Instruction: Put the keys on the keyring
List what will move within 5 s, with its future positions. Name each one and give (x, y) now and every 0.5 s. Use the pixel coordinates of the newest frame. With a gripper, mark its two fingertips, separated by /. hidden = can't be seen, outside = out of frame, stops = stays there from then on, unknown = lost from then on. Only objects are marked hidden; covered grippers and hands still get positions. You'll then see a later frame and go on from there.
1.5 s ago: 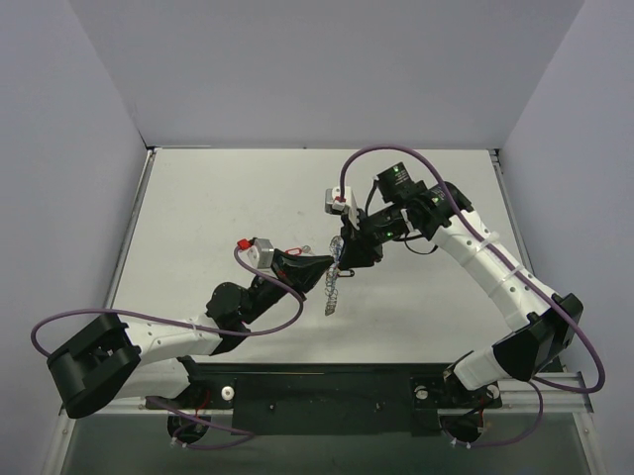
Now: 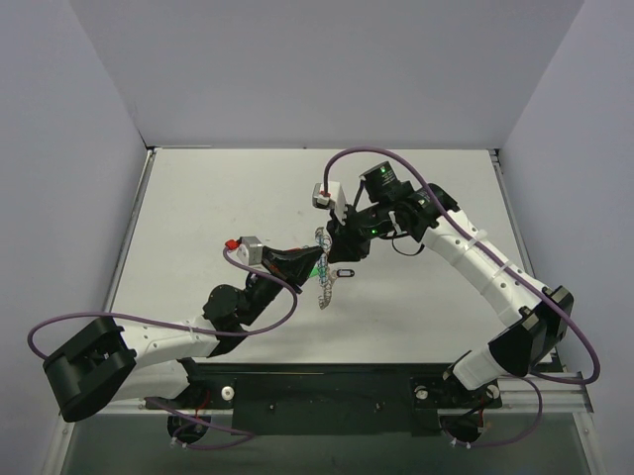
large metal keyring with blue handle: (324, 267) (323, 265) (323, 270) (340, 289) (345, 288) (348, 289) (352, 286) (418, 281) (436, 275) stops
robot's left gripper: (321, 248)/(321, 248) (321, 247)/(321, 247) (321, 254)/(321, 254) (337, 269)/(337, 269) (344, 272)/(344, 272) (348, 273)/(348, 273) (345, 267)/(347, 273) (296, 242)/(311, 260) (276, 264)/(293, 283) (265, 259)/(285, 279) (220, 236)/(249, 237)
robot's right gripper: (328, 261)/(329, 256) (327, 255)/(327, 252) (343, 250)/(346, 238) (355, 292)/(349, 273) (356, 288)/(352, 276) (353, 283)/(350, 273) (353, 273)/(353, 270) (424, 268)/(425, 266) (441, 249)/(443, 247) (426, 240)/(437, 232) (459, 227)/(490, 229)

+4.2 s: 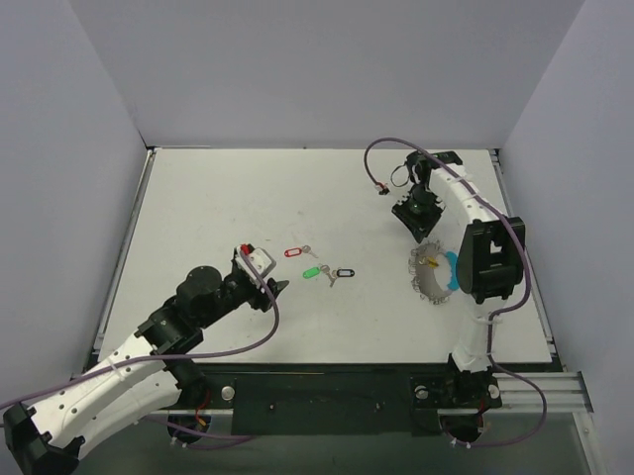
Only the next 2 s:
robot's left gripper: (270, 261)/(288, 281) (245, 248)/(273, 263) (220, 239)/(249, 242) (217, 248)/(246, 252) (217, 253)/(246, 257)
robot's right gripper: (420, 242)/(426, 237) (437, 238)/(467, 228) (464, 231)/(496, 239) (474, 229)/(507, 243) (475, 233)/(508, 248)

